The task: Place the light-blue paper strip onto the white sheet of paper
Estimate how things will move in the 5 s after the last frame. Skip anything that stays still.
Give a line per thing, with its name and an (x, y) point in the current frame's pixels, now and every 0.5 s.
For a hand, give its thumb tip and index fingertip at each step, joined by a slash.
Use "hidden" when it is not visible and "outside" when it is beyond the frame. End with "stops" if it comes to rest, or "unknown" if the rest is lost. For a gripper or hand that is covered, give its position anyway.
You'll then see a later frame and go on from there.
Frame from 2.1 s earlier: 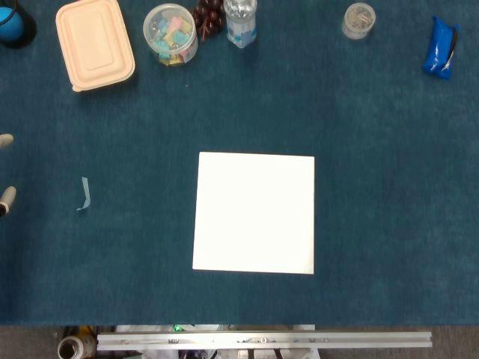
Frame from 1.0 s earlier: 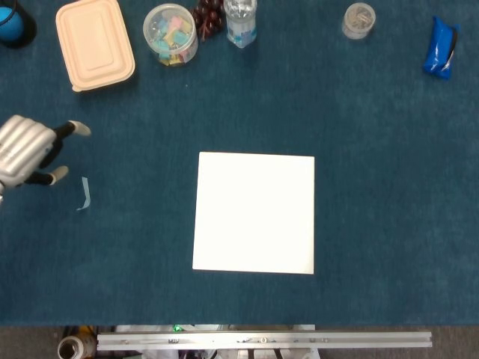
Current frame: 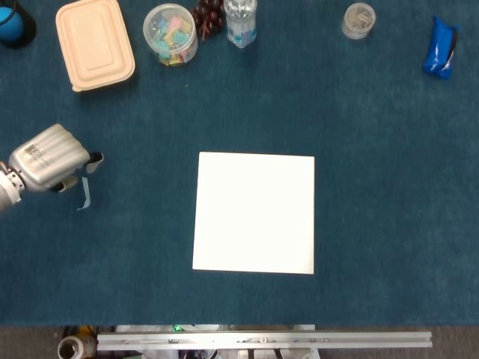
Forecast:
light-blue paper strip: (86, 194) (86, 194) (86, 194) (86, 194) (86, 194) (86, 194) (87, 194) (91, 194) (93, 192) (94, 182) (113, 172)
left robot hand: (76, 179)/(90, 170) (74, 185)/(85, 177) (76, 190)/(86, 183) (77, 190)/(86, 184) (79, 192)/(86, 187) (83, 192)/(87, 190) (86, 192)/(89, 191) (89, 192)/(92, 191) (89, 189)/(91, 188) (90, 179)/(93, 177) (109, 169)/(112, 167)

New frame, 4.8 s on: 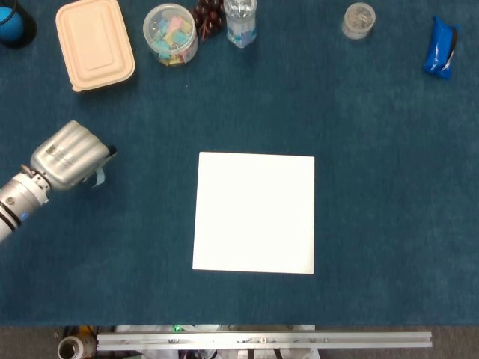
light-blue paper strip: (99, 173) (139, 174) (192, 186) (228, 191) (239, 191) (242, 191) (242, 190) (242, 190) stops
left robot hand: (94, 170)/(97, 168) (135, 171)/(139, 168) (189, 182)/(193, 179) (227, 187)/(231, 185) (238, 186)/(242, 184) (238, 187)/(248, 183) (232, 191)/(249, 180) (225, 207)/(242, 196) (222, 216)/(239, 204) (200, 196)/(219, 172) (164, 174)/(185, 141)

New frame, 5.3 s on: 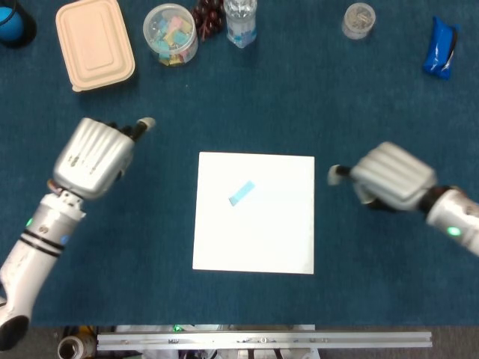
light-blue paper strip: (242, 194) (242, 194) (242, 194) (239, 195) (232, 200) (228, 202) stops
left robot hand: (129, 160)/(152, 123) (117, 156)/(137, 123) (110, 157)/(130, 124) (105, 158)/(125, 125) (105, 159)/(124, 125) (104, 159)/(123, 125) (104, 159)/(123, 125) (103, 159)/(122, 126) (102, 159)/(122, 126) stops
right robot hand: (357, 185)/(332, 182) (292, 202)/(267, 198) (264, 206)/(241, 203) (251, 208)/(231, 206) (249, 212)/(229, 210) (247, 213)/(227, 209) (244, 213)/(225, 208) (244, 212)/(225, 207) (245, 212)/(224, 206) (243, 213)/(224, 207) (243, 216)/(223, 210)

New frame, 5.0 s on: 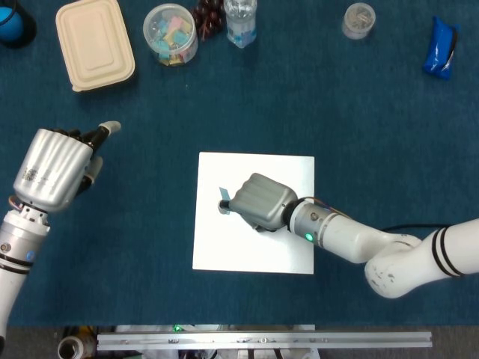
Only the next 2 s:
left robot hand: (100, 159)/(118, 126) (100, 159)/(120, 126) (100, 159)/(119, 126) (97, 158)/(115, 124) (88, 150)/(105, 116)
right robot hand: (243, 216)/(223, 210) (249, 217)/(228, 209) (250, 211)/(229, 204) (256, 204)/(234, 195) (288, 172)/(258, 152)

